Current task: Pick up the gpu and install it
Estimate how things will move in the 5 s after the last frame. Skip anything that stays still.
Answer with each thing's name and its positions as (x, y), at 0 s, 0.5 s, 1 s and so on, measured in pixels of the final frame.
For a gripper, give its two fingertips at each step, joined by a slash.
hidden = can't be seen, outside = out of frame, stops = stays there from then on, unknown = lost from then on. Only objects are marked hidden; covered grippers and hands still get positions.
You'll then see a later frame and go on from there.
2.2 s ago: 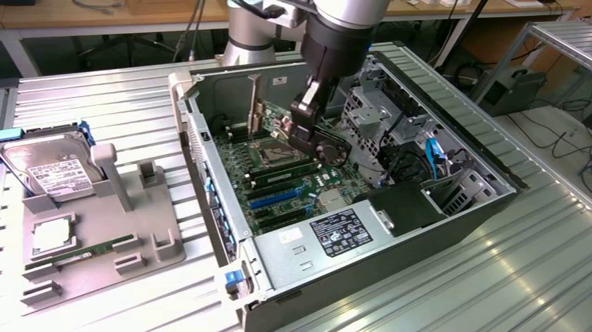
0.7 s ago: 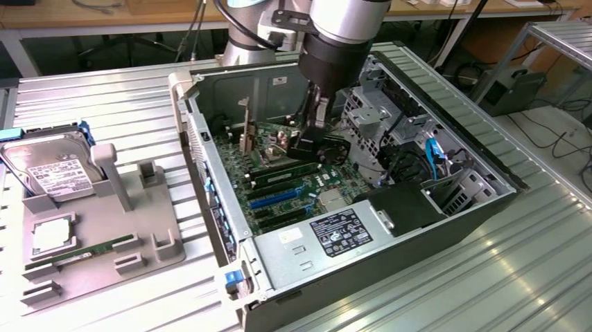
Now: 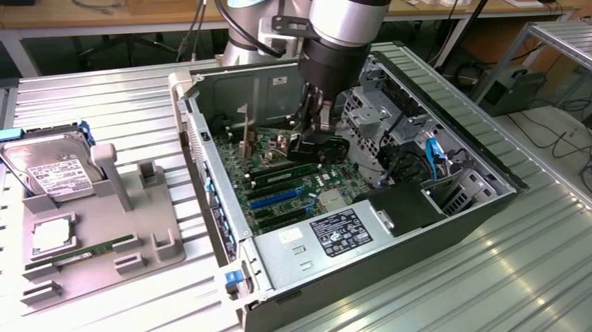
graphics card with metal bracket: (294, 146) (294, 149) (294, 152) (293, 154) (291, 157) (285, 162) (279, 167) (278, 169) (277, 171) stops
gripper: (303, 142)/(304, 150) (302, 143)/(304, 151) (301, 145)/(304, 153) (301, 148)/(305, 156) (298, 151)/(303, 159) (290, 156)/(294, 164) (286, 161)/(290, 169) (284, 166)/(288, 173) stops

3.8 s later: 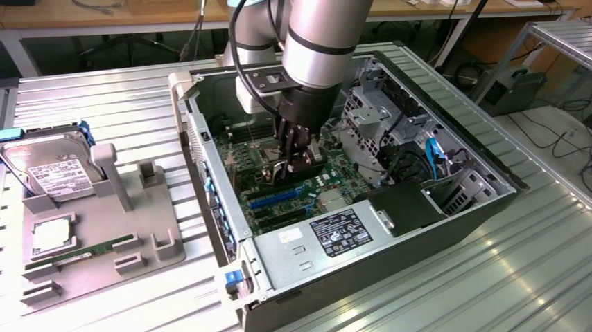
graphics card with metal bracket: (278, 171) (277, 172) (277, 174) (276, 175) (276, 176) (276, 178) (274, 184) stops
gripper: (284, 168)/(288, 175) (284, 168)/(288, 175) (284, 168)/(288, 175) (283, 169)/(287, 177) (282, 172)/(286, 179) (281, 173)/(285, 181) (279, 179)/(283, 186) (277, 182)/(281, 190) stops

